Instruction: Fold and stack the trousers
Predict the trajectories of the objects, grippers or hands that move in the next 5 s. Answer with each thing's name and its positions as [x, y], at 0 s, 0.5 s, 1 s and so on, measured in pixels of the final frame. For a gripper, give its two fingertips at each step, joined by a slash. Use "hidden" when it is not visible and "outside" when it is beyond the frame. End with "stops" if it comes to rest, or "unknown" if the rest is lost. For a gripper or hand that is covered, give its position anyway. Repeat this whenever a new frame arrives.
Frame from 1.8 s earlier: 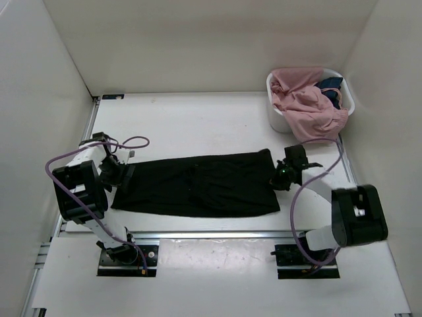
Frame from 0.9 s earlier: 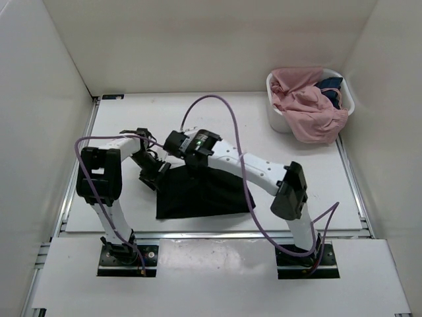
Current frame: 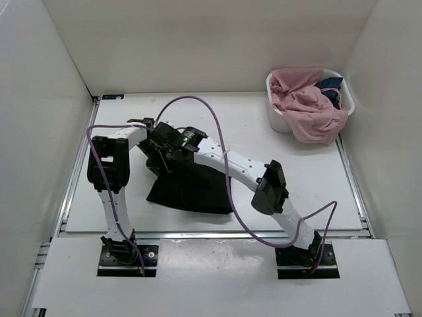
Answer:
black trousers: [192, 186] [191, 185] [191, 185] [192, 184] [188, 177] [185, 176] [185, 176] [186, 176] [187, 176] stops
robot's left gripper: [165, 180]/[165, 180] [145, 173]/[154, 173] [160, 146]/[170, 158] [181, 171]/[182, 172] [171, 150]/[171, 150] [167, 154]/[168, 154] [165, 133]/[175, 144] [178, 147]/[178, 147] [166, 134]/[168, 135] [147, 144]/[158, 150] [152, 175]/[161, 178]
robot's right gripper: [173, 169]/[173, 169] [154, 177]/[173, 166] [199, 163]/[222, 159] [219, 191]/[236, 196] [211, 196]/[226, 199] [206, 194]/[215, 196] [207, 195]/[213, 196] [211, 196]/[211, 196] [214, 201]/[215, 201] [211, 200]/[226, 199] [220, 193]/[235, 194]

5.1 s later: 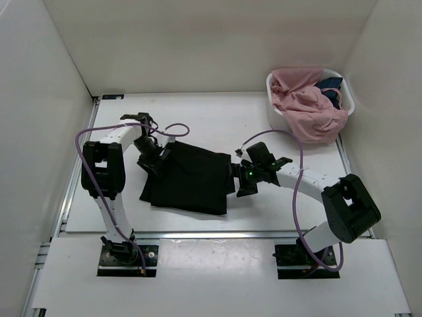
black trousers: [189, 178] [189, 178] [185, 180] [178, 182] [175, 184] [181, 179] [190, 172] [192, 173] [198, 162] [198, 155] [198, 155]
robot's left gripper: [153, 175]/[162, 179] [159, 180]/[159, 180] [147, 175]/[147, 175] [138, 190]/[146, 192] [128, 186]/[140, 188] [145, 186]/[145, 186] [161, 163]/[161, 163] [159, 176]/[161, 175] [159, 171]/[162, 170] [152, 161]/[163, 160] [104, 150]/[123, 149]
robot's right gripper: [221, 194]/[236, 195] [222, 193]/[237, 194] [224, 197]/[240, 198] [224, 196]/[240, 197] [203, 175]/[203, 175] [212, 191]/[212, 191] [235, 168]/[235, 168] [222, 166]/[236, 174] [224, 151]/[224, 151] [223, 141]/[237, 151] [257, 114]/[278, 120]

